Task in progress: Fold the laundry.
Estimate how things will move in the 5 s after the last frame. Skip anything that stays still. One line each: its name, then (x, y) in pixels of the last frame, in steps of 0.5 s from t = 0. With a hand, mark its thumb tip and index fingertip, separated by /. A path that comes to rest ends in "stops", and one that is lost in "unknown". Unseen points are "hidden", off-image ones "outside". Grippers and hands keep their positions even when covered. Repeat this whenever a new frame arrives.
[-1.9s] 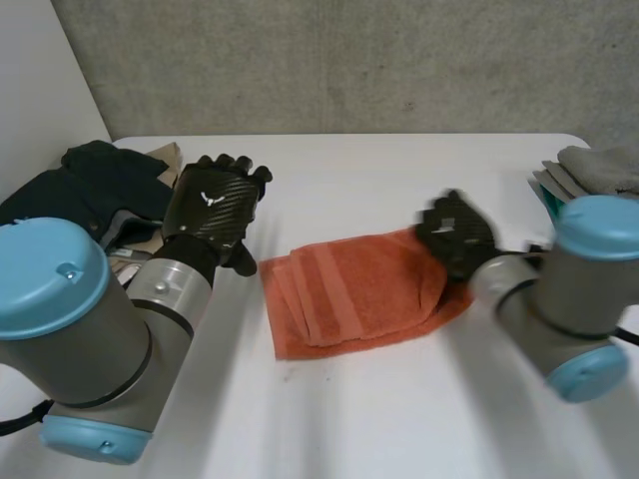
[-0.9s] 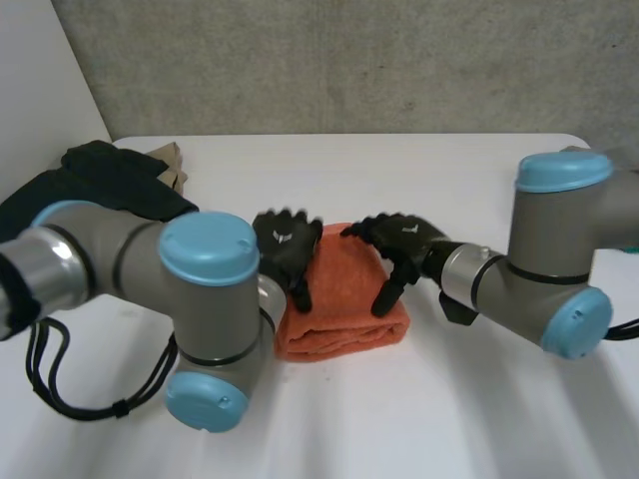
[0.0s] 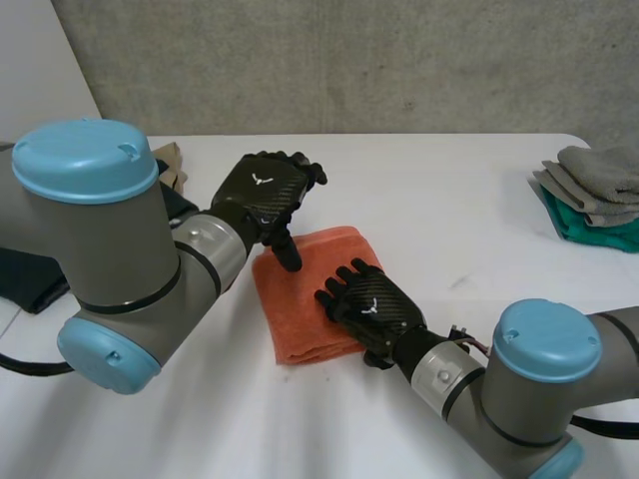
orange towel: (332, 295) (326, 289) (404, 185) (525, 158) (609, 156) (606, 158) stops
dark navy shorts: (82, 216) (82, 216) (82, 216) (82, 216) (82, 216) (82, 216) (82, 216) (138, 195) (208, 170) (302, 255) (321, 277)
left robot hand: (295, 266)/(323, 180) (296, 273)/(323, 187) (302, 250)/(331, 158) (323, 255)/(356, 158) (341, 269)/(380, 171) (354, 265)/(398, 158) (281, 170)/(305, 46) (255, 138)/(269, 47) (246, 127)/(254, 83) (325, 205)/(352, 136) (211, 273)/(238, 218)
right robot hand: (366, 359)/(318, 295) (357, 333)/(323, 285) (429, 184)/(408, 141) outside outside outside outside outside (497, 303)/(461, 213) (535, 291)/(511, 199) (429, 362)/(413, 275)

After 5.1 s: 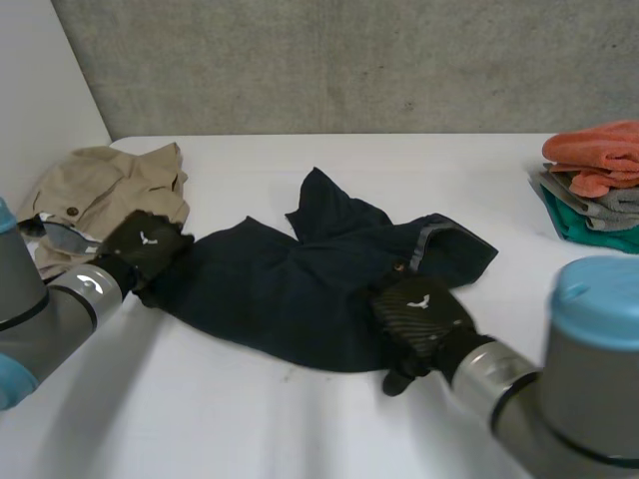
dark navy shorts: (321, 277) (335, 271) (348, 270) (376, 292) (378, 294) (373, 288) (369, 278) (379, 217) (350, 83) (347, 220) (374, 294)
left robot hand: (165, 289)/(190, 242) (172, 267)/(197, 222) (211, 261)/(232, 222) (263, 305)/(281, 262) (266, 300)/(283, 256) (252, 279)/(269, 236) (221, 242)/(239, 201) (252, 126)/(267, 92) outside (246, 329)/(270, 284) (266, 344)/(290, 297)
right robot hand: (388, 388)/(374, 303) (406, 319)/(384, 264) (453, 242)/(432, 206) (492, 274)/(462, 229) (526, 344)/(486, 276) (519, 334)/(491, 272) (538, 249)/(512, 209) (508, 150)/(487, 115) outside (467, 286)/(437, 242) (505, 336)/(475, 295)

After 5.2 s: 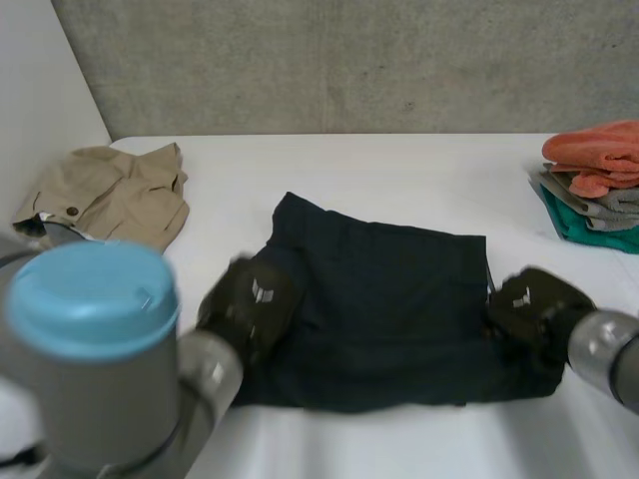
dark navy shorts: (384, 315) (374, 251) (394, 265) (415, 273) (406, 276) (389, 278) (371, 280) (371, 280) (363, 242) (569, 35) (599, 114)
left robot hand: (274, 349)/(298, 301) (302, 208)/(312, 166) (288, 226)/(303, 156) (272, 246)/(288, 150) (284, 257)/(307, 158) (303, 266)/(333, 169) (323, 274)/(359, 181) (319, 279)/(362, 183) (321, 274)/(360, 185) (340, 251)/(383, 147) (356, 272)/(403, 167)
right robot hand: (519, 354)/(489, 314) (471, 212)/(454, 176) (497, 226)/(473, 182) (520, 236)/(499, 198) (504, 247)/(479, 196) (480, 259)/(446, 190) (455, 270)/(414, 184) (409, 350)/(367, 271) (414, 259)/(391, 215) outside outside

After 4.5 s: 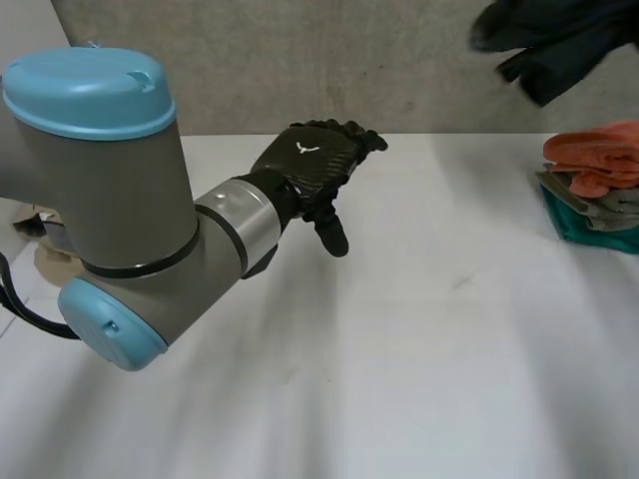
orange towel: (604, 158) (597, 166) stops
dark navy shorts: (569, 35) (599, 114) (611, 146) stops
tan shorts: (106, 214) (106, 214) (106, 214) (106, 214) (106, 214) (106, 214) (106, 214) (106, 214) (145, 210) (235, 226) (310, 279)
left robot hand: (340, 251)/(383, 147) (356, 272)/(403, 167) (388, 267)/(447, 143) (261, 184)/(296, 57) (118, 218)/(138, 149) (192, 173)/(205, 146) (177, 212)/(196, 160) (148, 252)/(169, 189) (196, 218)/(212, 175) (285, 190)/(306, 131) (318, 230)/(347, 123)
right robot hand: outside outside outside (507, 184)/(472, 71) (481, 291)/(433, 197) (499, 307)/(456, 214) (511, 301)/(472, 207) (513, 305)/(475, 211) (515, 308)/(479, 215) (521, 308)/(489, 215) (516, 316)/(488, 221)

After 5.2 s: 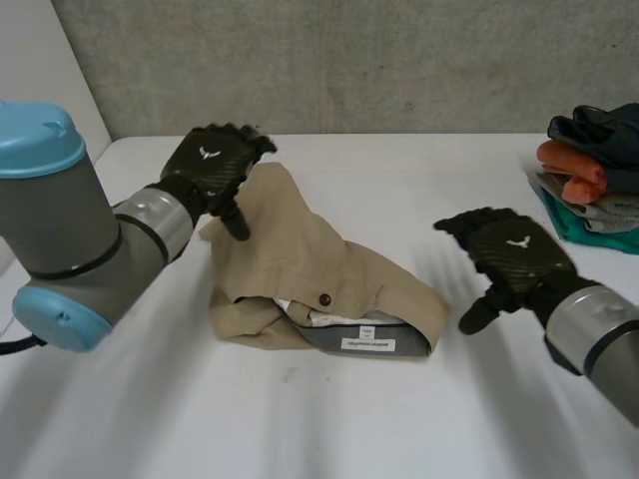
tan shorts: (310, 279) (312, 279) (354, 257) (358, 266) (364, 271) (377, 257) (386, 172) (389, 82) (388, 151) (388, 219) (384, 262)
left robot hand: (243, 236)/(273, 149) (243, 264)/(267, 224) (385, 325)/(401, 251) (297, 299)/(320, 232) (225, 274)/(252, 216) (214, 257)/(236, 211) (208, 246)/(227, 208) outside outside (267, 271)/(287, 212) (260, 311)/(284, 253)
right robot hand: (464, 327)/(437, 226) (421, 295)/(407, 251) (419, 192)/(402, 152) (422, 286)/(413, 218) (432, 344)/(427, 258) (469, 260)/(453, 198) (491, 210)/(468, 162) outside outside (496, 358)/(474, 289) (510, 365)/(483, 303)

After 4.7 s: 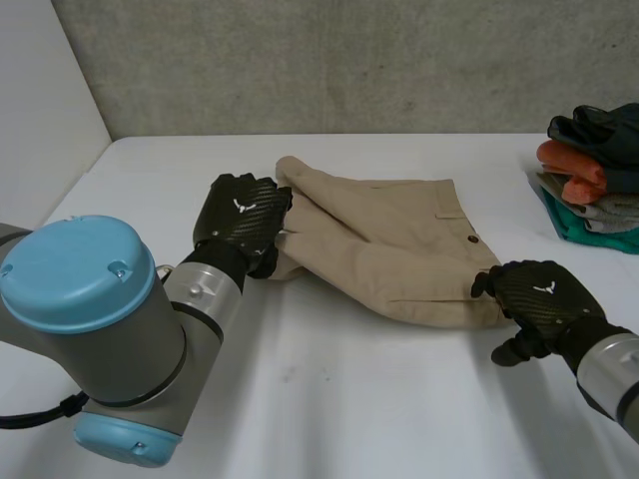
tan shorts: (387, 246) (381, 273) (375, 299) (373, 317) (364, 306) (372, 332) (385, 315) (393, 273) (394, 271) (408, 279) (411, 289)
left robot hand: (267, 271)/(287, 212) (256, 338)/(282, 281) (246, 404)/(277, 350) (245, 419)/(280, 361) (244, 348)/(271, 293) (249, 412)/(272, 363) (269, 346)/(287, 302) (297, 220)/(312, 165) (294, 260)/(317, 177) (272, 276)/(297, 178) (285, 283)/(307, 189)
right robot hand: (496, 358)/(474, 289) (519, 369)/(489, 312) (541, 380)/(504, 335) (548, 376)/(504, 324) (520, 393)/(476, 322) (533, 416)/(488, 361) (521, 330)/(486, 292) (492, 239)/(467, 186) (508, 279)/(486, 226) (479, 273)/(456, 232) (447, 266)/(418, 217)

